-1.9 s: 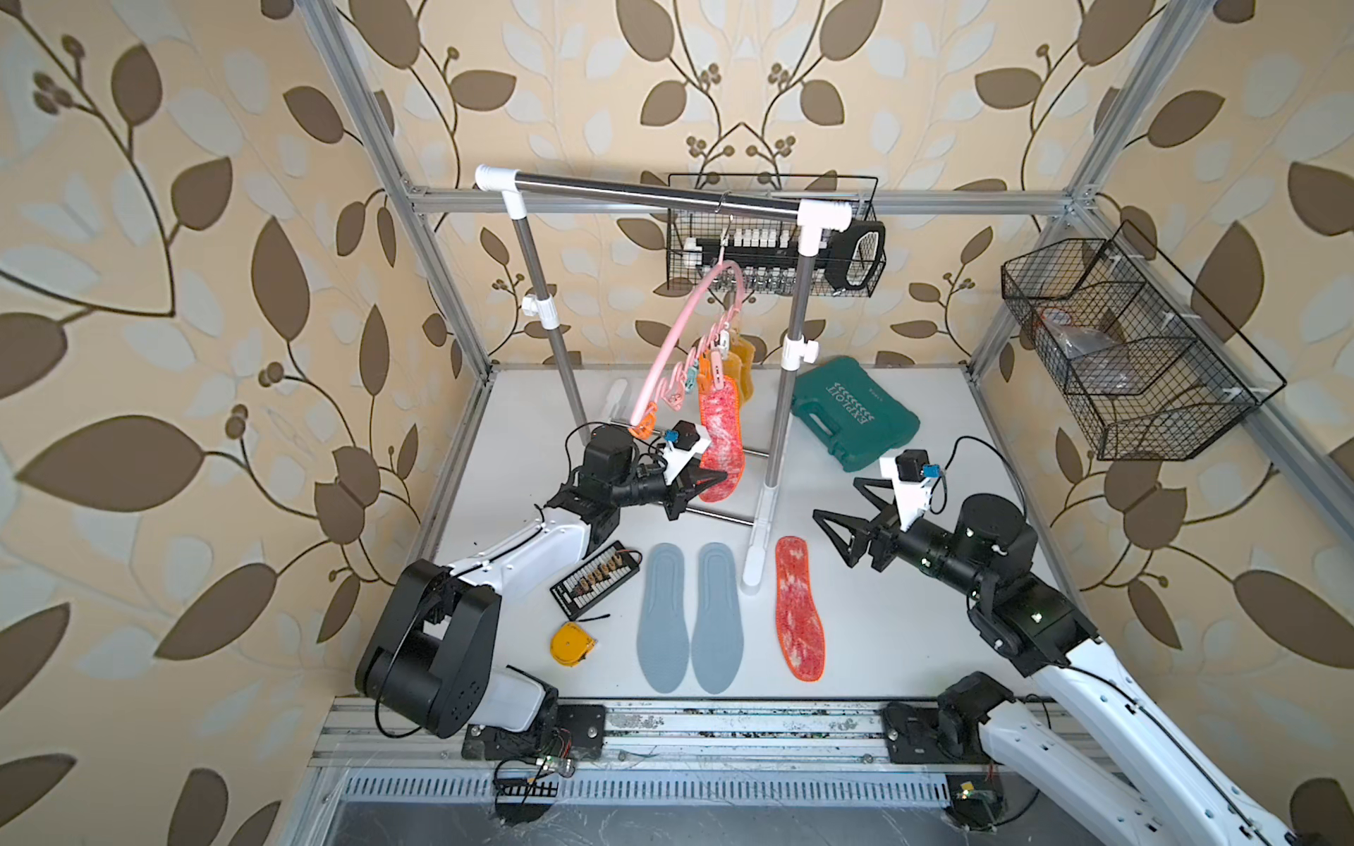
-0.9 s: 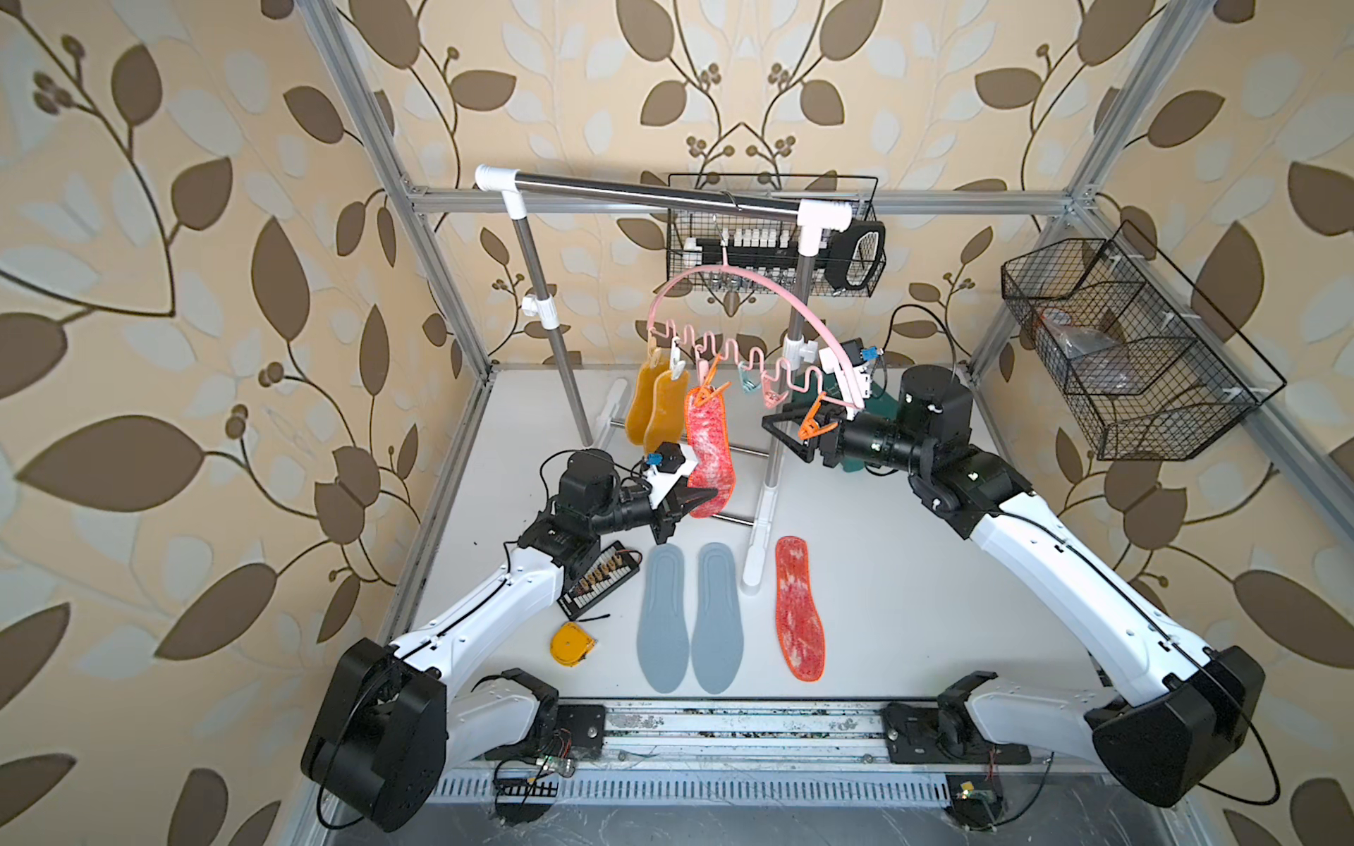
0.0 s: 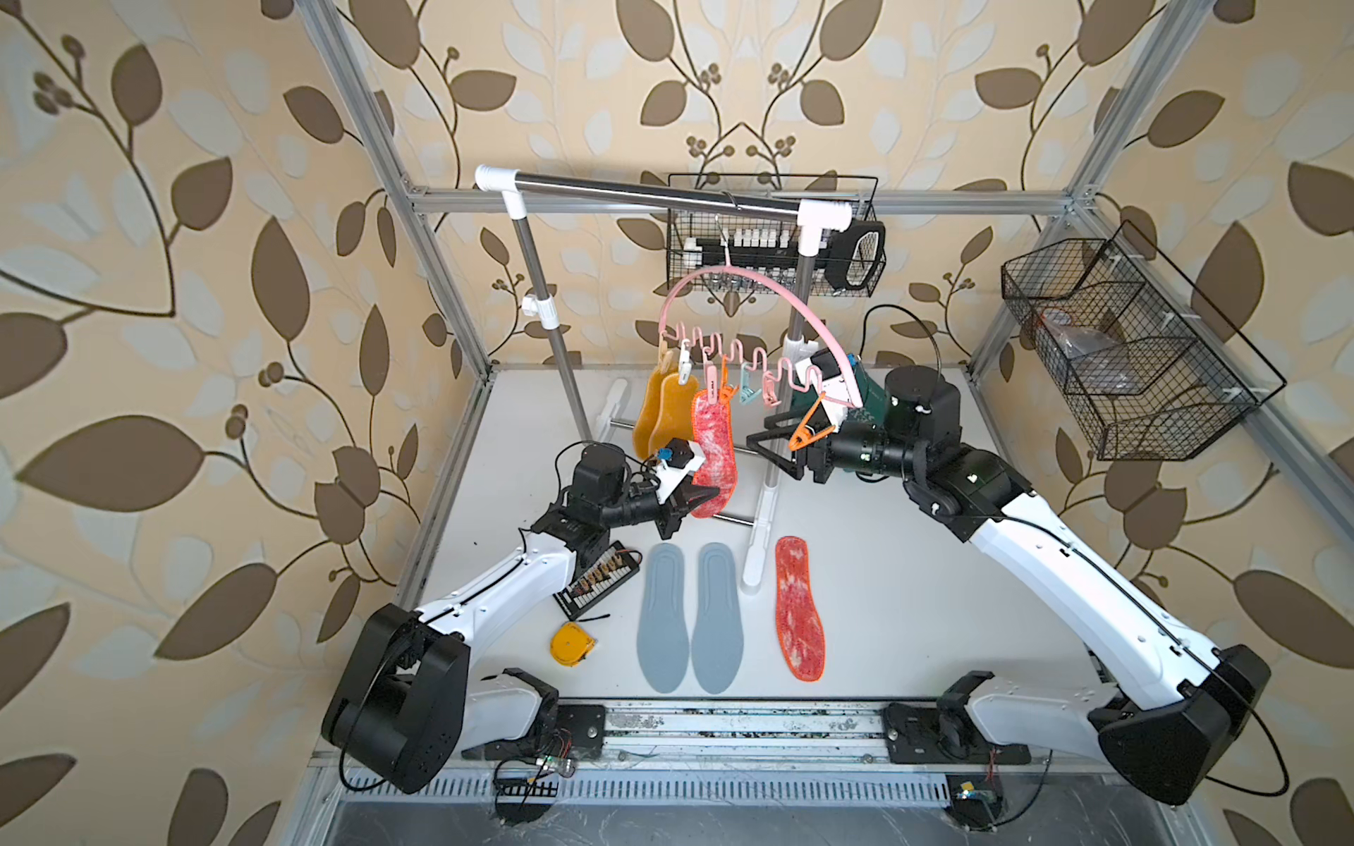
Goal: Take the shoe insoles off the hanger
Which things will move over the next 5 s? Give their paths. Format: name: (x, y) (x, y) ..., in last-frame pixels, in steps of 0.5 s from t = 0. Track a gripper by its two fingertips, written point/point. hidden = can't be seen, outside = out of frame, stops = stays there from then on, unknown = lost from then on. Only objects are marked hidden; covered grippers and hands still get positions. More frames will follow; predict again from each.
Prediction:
red patterned insole: (713, 450) (717, 447) (720, 443) (724, 440) (729, 436) (718, 431) (705, 421) (696, 419) stops
yellow insole: (675, 419) (688, 412) (701, 405) (707, 400) (708, 396) (700, 390) (690, 382) stops
yellow insole: (654, 398) (674, 392) (694, 387) (702, 383) (702, 379) (692, 377) (680, 368) (672, 371) (657, 368) (664, 369) (672, 371)
pink clip hanger: (755, 347) (744, 348) (732, 349) (731, 348) (735, 347) (733, 342) (734, 335) (741, 327) (735, 323) (726, 323) (719, 325)
robot's left gripper: (716, 489)/(717, 491) (720, 482)/(721, 484) (728, 480)/(728, 482) (733, 479)/(734, 481) (736, 476)/(736, 478) (717, 468)/(718, 470) (705, 451)/(706, 453) stops
robot's right gripper: (749, 440)/(764, 424) (720, 471)/(738, 445) (725, 472)/(747, 445) (763, 435)/(786, 418) (751, 408)/(768, 399) (737, 392)/(754, 384) (723, 375)/(740, 368) (716, 368)/(732, 358) (702, 360)/(714, 347) (695, 357)/(703, 343) (691, 353)/(698, 339)

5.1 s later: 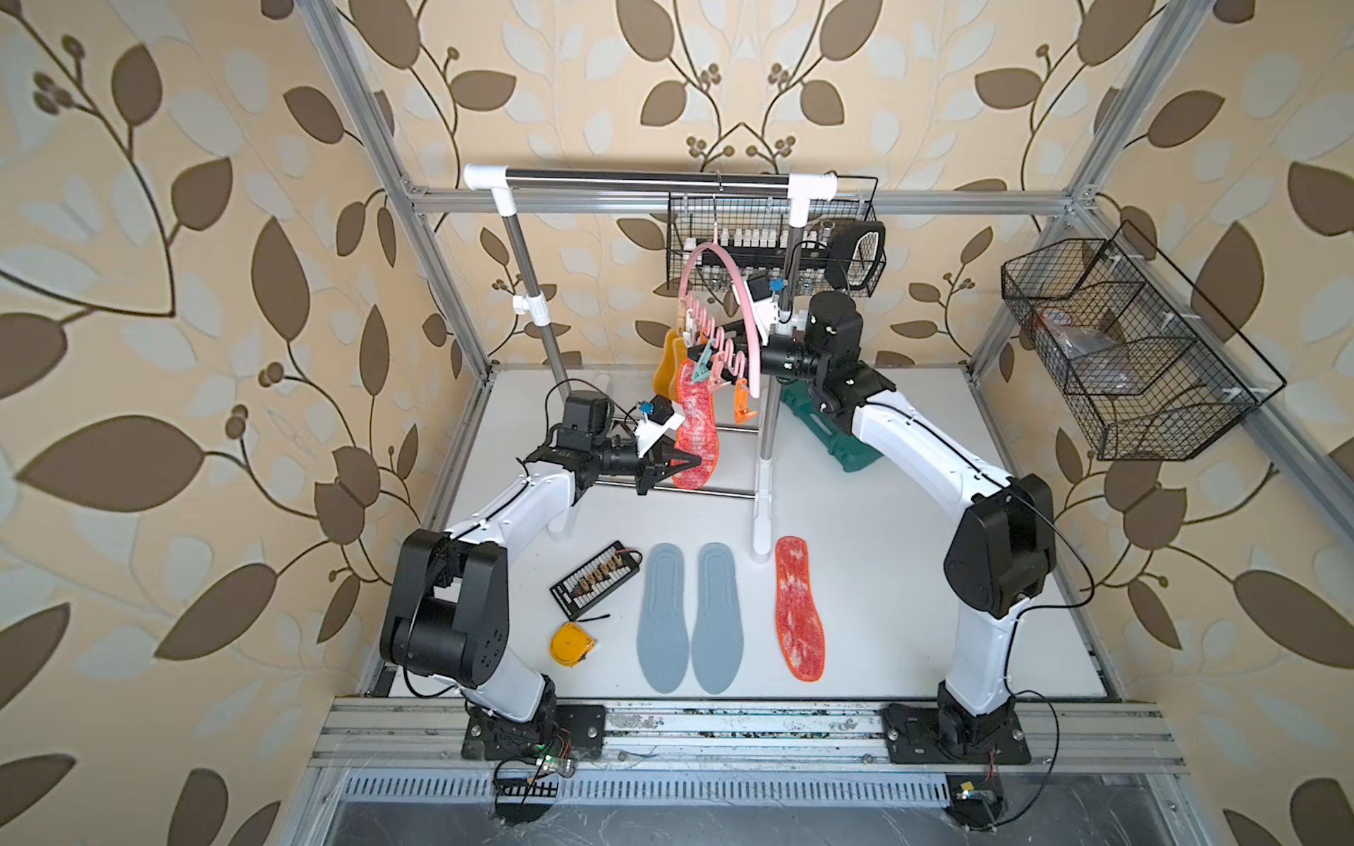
red patterned insole: (694, 425) (692, 423) (685, 415) (690, 405) (695, 395) (702, 391) (721, 400) (752, 418) (766, 430) stops
yellow insole: (681, 389) (677, 389) (669, 383) (674, 374) (680, 365) (687, 363) (700, 372) (720, 381) (753, 396) (780, 410) (778, 415)
yellow insole: (669, 370) (662, 372) (652, 364) (660, 357) (668, 351) (676, 349) (688, 358) (706, 370) (751, 381) (793, 400) (795, 405)
pink clip hanger: (719, 326) (738, 319) (743, 315) (748, 314) (754, 312) (756, 313) (750, 316) (743, 317) (716, 320) (690, 315) (681, 311)
robot's left gripper: (699, 459)/(700, 460) (697, 456)/(697, 458) (687, 447)/(688, 448) (680, 434)/(681, 436) (696, 434)/(697, 435) (705, 416)/(706, 417) (733, 436)/(734, 437) (754, 450)/(754, 452) (773, 469)/(773, 471) (774, 481)/(774, 483) (772, 485)/(772, 487)
robot's right gripper: (691, 350)/(698, 336) (696, 359)/(705, 347) (711, 369)/(725, 357) (721, 378)/(737, 366) (747, 384)/(765, 371) (778, 369)/(797, 359) (791, 371)/(809, 362) (814, 367)/(832, 358) (794, 365)/(809, 354) (765, 359)/(779, 352) (747, 342)/(761, 339)

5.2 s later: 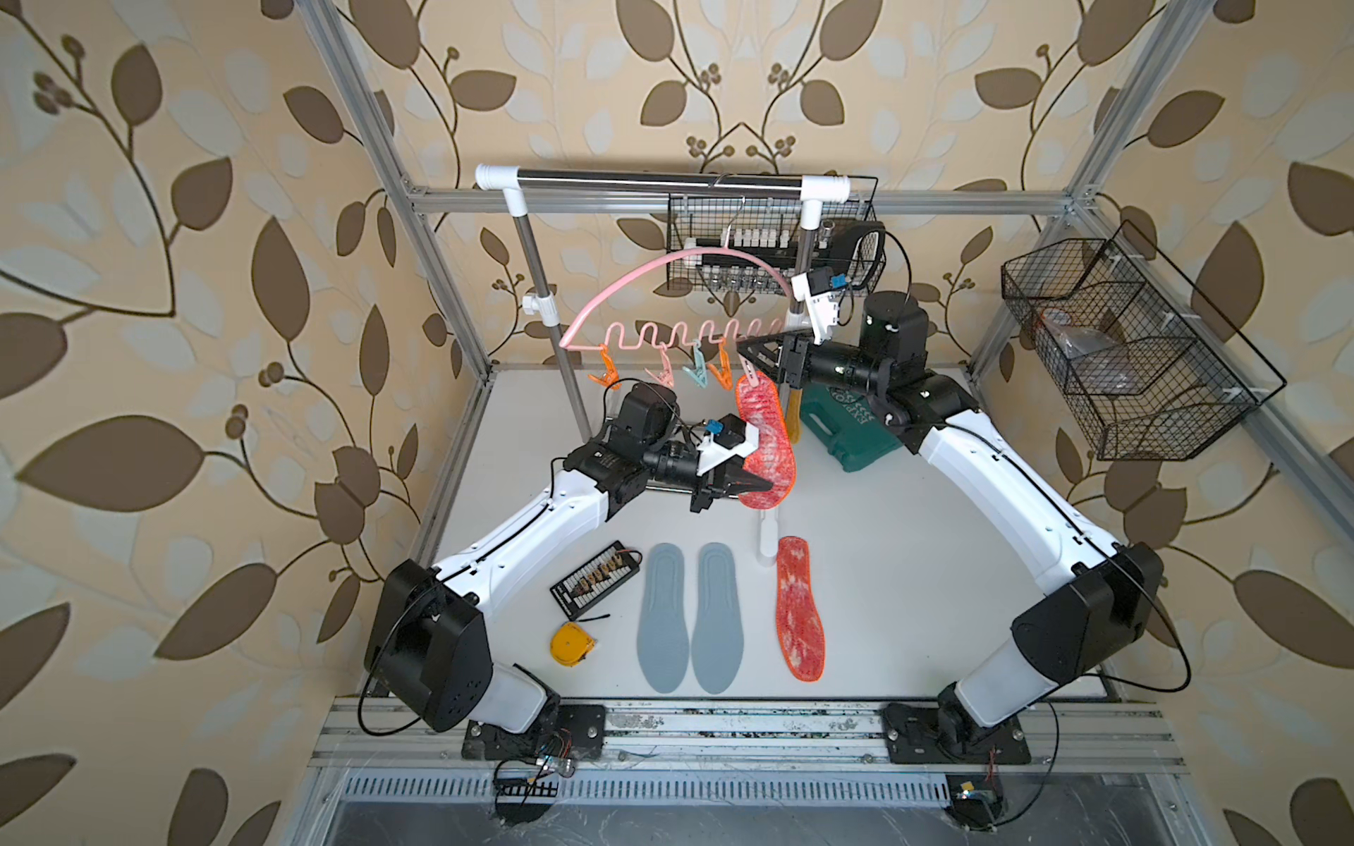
red patterned insole: (764, 440) (764, 442) (757, 458) (749, 477) (747, 500) (756, 518) (771, 535) (784, 537) (795, 537) (810, 553) (826, 585)
yellow insole: (772, 415) (770, 412) (767, 410) (748, 381) (743, 373) (750, 387) (745, 384) (727, 378) (727, 377) (732, 371) (746, 377)
yellow insole: (789, 402) (785, 402) (784, 395) (768, 368) (758, 359) (758, 368) (750, 365) (739, 362) (742, 362) (752, 358) (764, 363)
pink clip hanger: (679, 311) (677, 311) (682, 312) (681, 306) (696, 307) (713, 314) (716, 316) (706, 317) (700, 317) stops
robot's left gripper: (771, 483)/(771, 486) (770, 484)/(770, 486) (763, 500)/(763, 502) (752, 519)/(752, 522) (748, 541)/(748, 543) (759, 568)/(759, 571) (773, 581)/(773, 585) (785, 582)/(785, 585) (790, 572)/(791, 580) (760, 543)/(774, 571) (695, 529)/(724, 555)
robot's right gripper: (741, 345)/(755, 342) (730, 353)/(741, 351) (733, 349)/(739, 348) (731, 352)/(744, 350) (765, 384)/(779, 380) (803, 481)/(817, 469) (781, 530)/(789, 518) (776, 536)/(780, 530) (780, 541)/(781, 540) (787, 554)/(788, 553) (821, 574)/(823, 574)

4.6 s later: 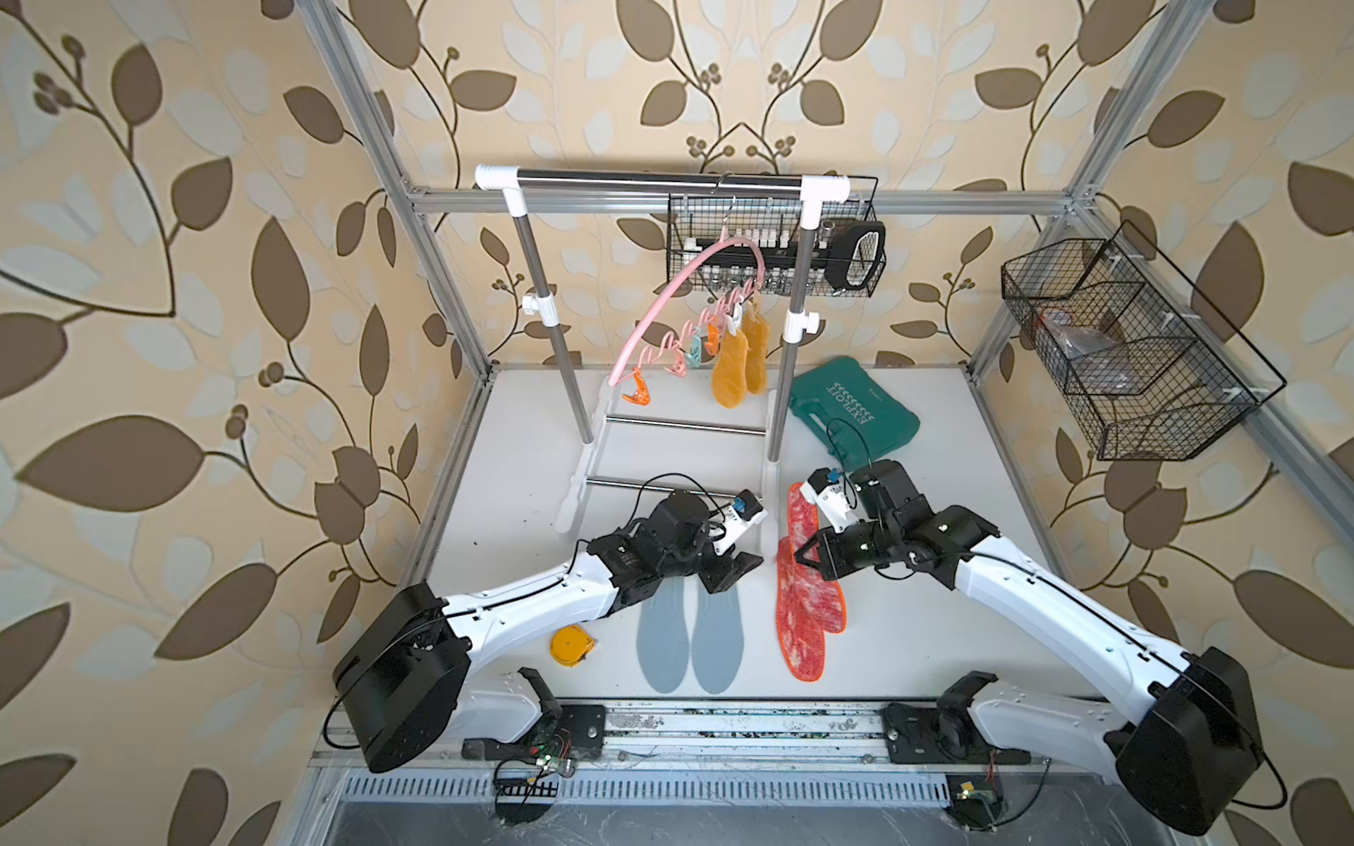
red patterned insole: (815, 558) (830, 595) (837, 607) stops
robot's left gripper: (741, 534)/(759, 561) (689, 521)/(721, 546) (682, 516)/(715, 540) (681, 517)/(714, 540) (677, 517)/(711, 540) (674, 516)/(707, 539) (674, 494)/(719, 523) (694, 441)/(737, 466) (709, 411)/(750, 433) (697, 371)/(730, 392) (717, 363)/(740, 389)
robot's right gripper: (798, 557)/(799, 557) (823, 586)/(825, 586) (824, 599)/(836, 598) (835, 588)/(855, 587) (839, 546)/(868, 547) (835, 517)/(888, 514) (849, 513)/(904, 513) stops

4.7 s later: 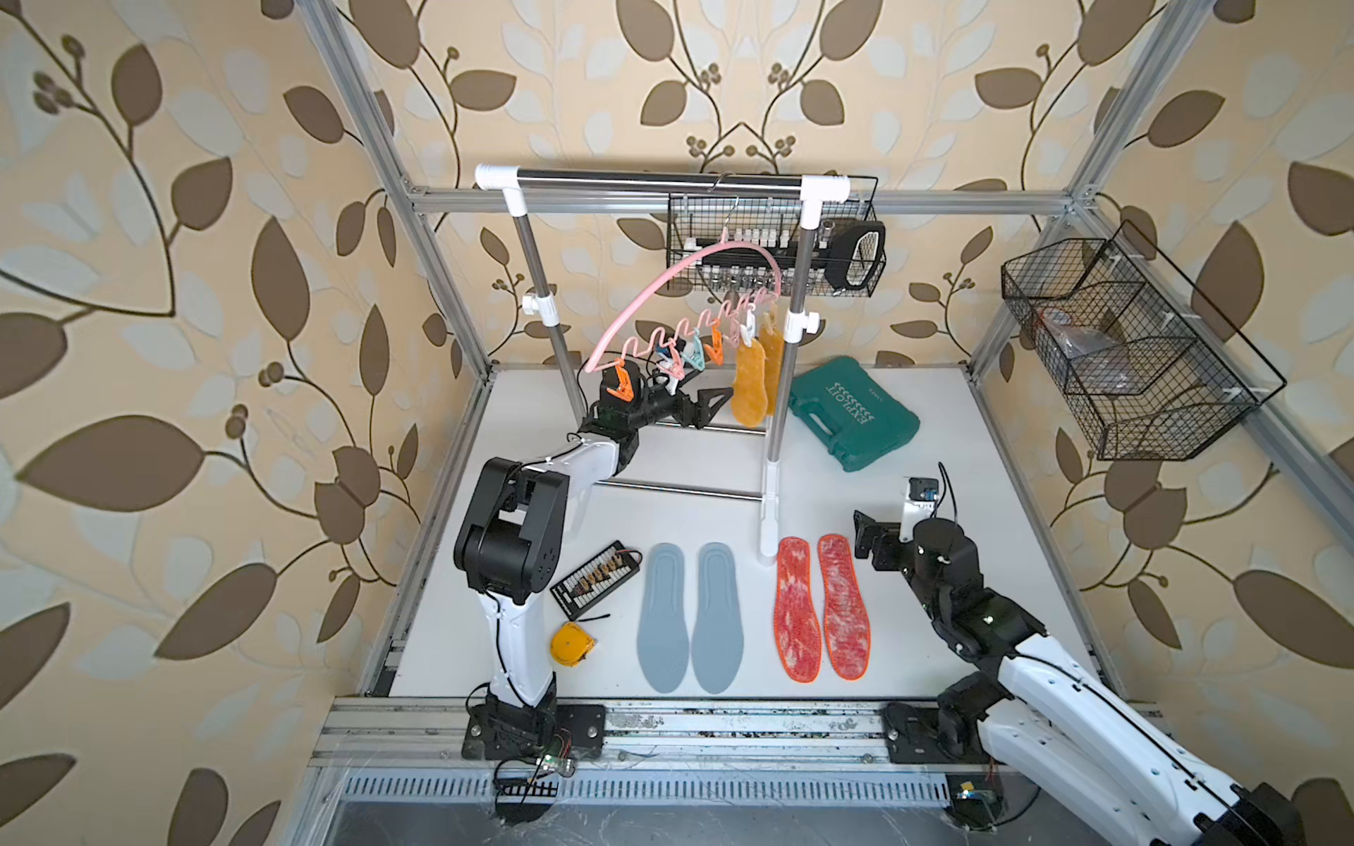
yellow insole: (749, 383) (752, 384) (756, 386) (759, 387) (759, 393) (754, 393) (746, 414) (743, 431) (744, 445) (745, 454) (745, 458)
yellow insole: (768, 372) (769, 374) (769, 376) (770, 379) (773, 378) (765, 371) (763, 395) (759, 412) (761, 422) stops
pink clip hanger: (685, 311) (685, 311) (685, 311) (685, 311) (683, 309) (682, 305) (679, 313) (660, 302) stops
robot's left gripper: (704, 368)/(732, 391) (722, 364)/(743, 390) (734, 368)/(749, 390) (759, 389)/(763, 401) (757, 411)/(757, 412) (749, 416)/(750, 417) (738, 435)/(738, 437) (733, 455)/(733, 457) (737, 474)/(737, 476) (737, 481)/(737, 483) (738, 485)/(738, 487)
robot's right gripper: (857, 515)/(913, 515) (855, 515)/(911, 515) (852, 516)/(907, 515) (851, 515)/(905, 514) (851, 513)/(905, 512) (844, 515)/(897, 511) (834, 485)/(877, 478) (797, 432)/(820, 422) (759, 393)/(781, 395) (739, 382)/(761, 391) (727, 380)/(746, 388)

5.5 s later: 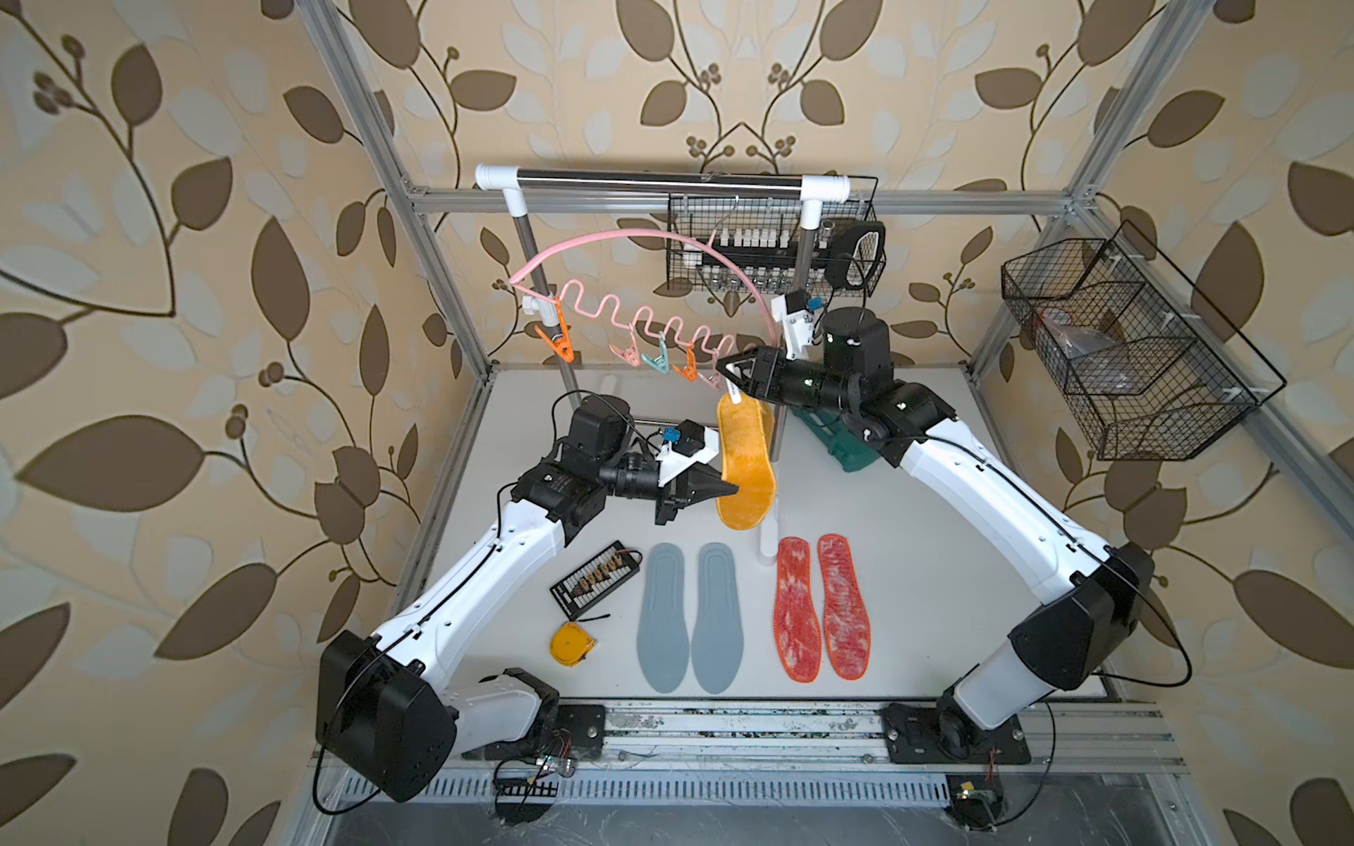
yellow insole: (745, 461) (743, 467) (749, 508) (751, 512) (754, 516) (767, 527) (786, 544) (795, 555) (791, 554) (840, 550) (895, 571)
yellow insole: (762, 427) (762, 427) (764, 419) (764, 343) (765, 374) (762, 364) (770, 364) (765, 363) (753, 362) (747, 355) (772, 362)
pink clip hanger: (652, 305) (654, 305) (660, 302) (683, 305) (689, 312) (682, 309) (678, 306) (682, 310) (696, 317) (683, 313) (685, 309)
robot's left gripper: (737, 487)/(737, 489) (733, 493)/(733, 496) (735, 529)/(735, 531) (737, 533)/(737, 535) (740, 536)/(740, 538) (751, 548)/(751, 550) (766, 564)/(766, 566) (783, 575)/(782, 579) (780, 544)/(782, 575) (744, 533)/(759, 562) (721, 521)/(742, 546)
robot's right gripper: (720, 363)/(734, 369) (724, 364)/(732, 367) (727, 360)/(742, 366) (746, 363)/(767, 372) (815, 401)/(843, 398) (829, 500)/(854, 477) (811, 576)/(825, 529) (790, 561)/(799, 532) (787, 539)/(788, 538) (831, 536)/(832, 536) (889, 550)/(891, 550)

